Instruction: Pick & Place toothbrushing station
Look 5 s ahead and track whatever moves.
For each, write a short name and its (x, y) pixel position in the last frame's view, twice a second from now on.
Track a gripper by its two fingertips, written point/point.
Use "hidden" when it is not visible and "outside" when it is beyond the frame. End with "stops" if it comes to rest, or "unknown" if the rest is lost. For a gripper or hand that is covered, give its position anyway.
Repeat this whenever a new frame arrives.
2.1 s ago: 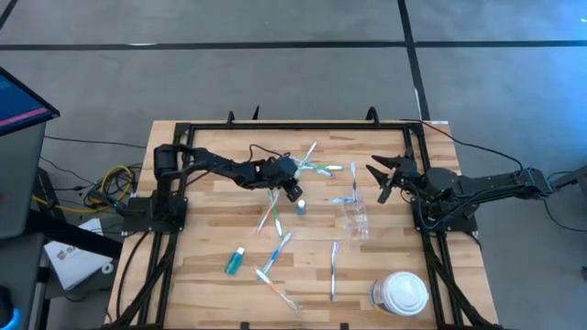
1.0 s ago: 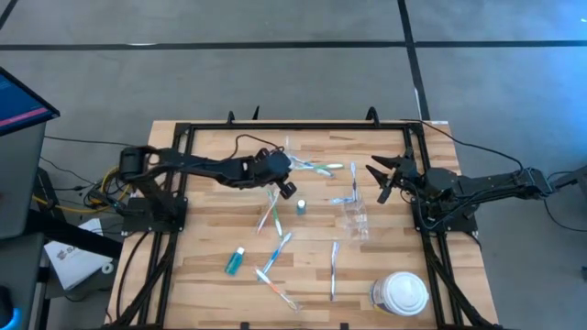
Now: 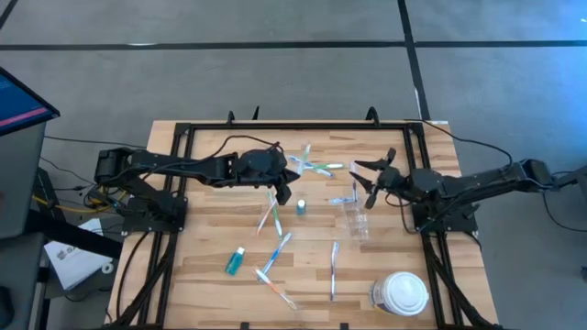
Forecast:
wrapped green and white toothbrush: (303, 163) (303, 164) (303, 166) (304, 167) (305, 172) (305, 173) (305, 174) (305, 175) (305, 176) (305, 177) (313, 177)
robot's left gripper: (299, 176)/(299, 176) (300, 179)/(300, 179) (298, 178)/(298, 178) (298, 180)/(298, 180) (298, 185)/(298, 185) stops
robot's right gripper: (349, 172)/(354, 163) (333, 178)/(336, 169) (327, 175)/(330, 166) (324, 176)/(327, 167) (307, 182)/(309, 173) (305, 182)/(309, 168) (305, 184)/(308, 171) (305, 183)/(307, 172) (294, 182)/(296, 173) (297, 182)/(298, 176) (298, 177)/(298, 177)

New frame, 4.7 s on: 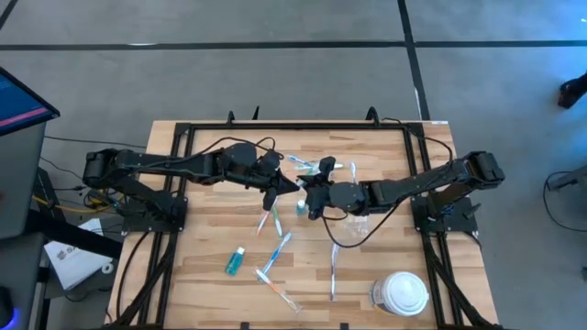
wrapped green and white toothbrush: (305, 178) (317, 176) (329, 175) (348, 174) (360, 175) (362, 176) (358, 179) (351, 182) stops
robot's left gripper: (299, 190)/(299, 190) (297, 185)/(298, 188) (292, 184)/(292, 189) (292, 184)/(292, 189) (293, 185)/(293, 190) (287, 189)/(288, 194) (286, 190)/(287, 195) (287, 189)/(287, 194) (287, 189)/(287, 194) (287, 189)/(287, 194) (286, 177)/(288, 182)
robot's right gripper: (297, 179)/(298, 177) (300, 176)/(300, 175) (320, 172)/(320, 172) (341, 173)/(341, 173) (352, 174)/(352, 173) (354, 173)/(355, 173) (352, 175)/(352, 175) (348, 179)/(349, 178) (349, 180)/(351, 179) (347, 179)/(352, 174) (349, 175)/(358, 165)

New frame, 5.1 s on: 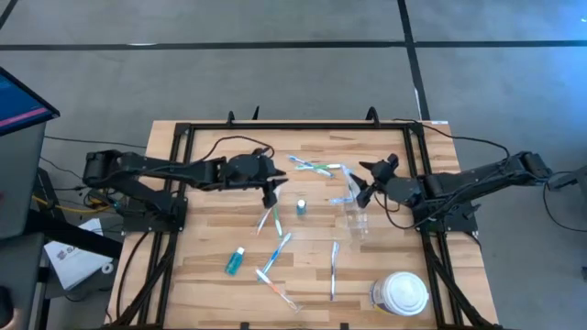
wrapped green and white toothbrush: (319, 167) (319, 167) (319, 167) (319, 167) (319, 167) (317, 166) (316, 165) (314, 166) (311, 168) (308, 175) (307, 183)
robot's left gripper: (286, 173)/(288, 178) (289, 165)/(291, 169) (293, 169)/(294, 174) (291, 165)/(293, 172) (294, 166)/(296, 175) (297, 170)/(297, 172) (296, 172)/(296, 172) (295, 163)/(295, 163) (291, 165)/(291, 165) (289, 173)/(289, 173) (287, 178)/(287, 178)
robot's right gripper: (350, 173)/(359, 163) (350, 174)/(358, 164) (350, 174)/(357, 165) (350, 174)/(357, 165) (350, 174)/(357, 165) (350, 174)/(357, 165) (350, 174)/(357, 165) (348, 174)/(354, 165) (332, 180)/(336, 170) (313, 181)/(317, 171) (300, 188)/(302, 176)

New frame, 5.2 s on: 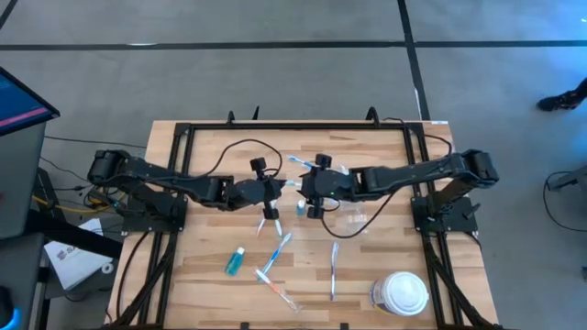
wrapped green and white toothbrush: (307, 185) (307, 185) (307, 185) (311, 183) (315, 181) (329, 181) (350, 186) (358, 187) stops
robot's left gripper: (287, 181)/(287, 181) (286, 181)/(286, 181) (287, 183)/(287, 183) (283, 177)/(284, 177) (272, 178)/(273, 180) stops
robot's right gripper: (298, 189)/(300, 177) (295, 192)/(297, 181) (295, 187)/(296, 181) (295, 185)/(295, 185) (295, 182)/(295, 182) (313, 179)/(313, 179) (337, 180)/(337, 180) (347, 177)/(347, 177) (351, 174)/(351, 174) (354, 177)/(354, 177) (355, 179)/(355, 179)

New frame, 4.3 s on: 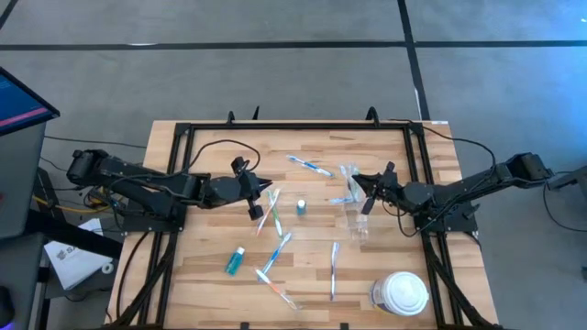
robot's left gripper: (272, 181)/(272, 182) (272, 181)/(272, 182) (271, 177)/(272, 178) (268, 180)/(269, 181) (265, 203)/(266, 206) (260, 210)/(263, 216) (279, 205)/(281, 213) (294, 204)/(296, 212) (294, 206)/(297, 216) (299, 203)/(304, 216) (302, 204)/(306, 213)
robot's right gripper: (353, 175)/(353, 175) (355, 178)/(355, 178) (355, 180)/(355, 180) (353, 181)/(355, 178) (348, 186)/(353, 177) stops

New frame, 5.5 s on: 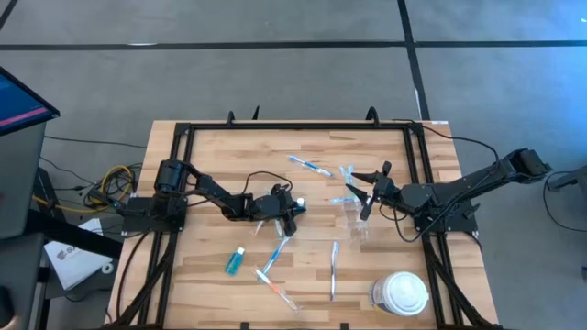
small teal bottle with white cap: (300, 205) (298, 208) (297, 211) (298, 215) stops
robot's left gripper: (303, 206)/(305, 208) (301, 206)/(302, 210) (303, 211)/(303, 215) (304, 216)/(305, 220) stops
robot's right gripper: (346, 184)/(351, 175) (343, 194)/(345, 185) (327, 208)/(328, 200) (311, 218)/(311, 207) (303, 218)/(303, 204) (297, 218)/(297, 204) (297, 217)/(297, 205) (297, 217)/(297, 206) (297, 217)/(297, 207) (289, 222)/(289, 212) (291, 220)/(291, 212)

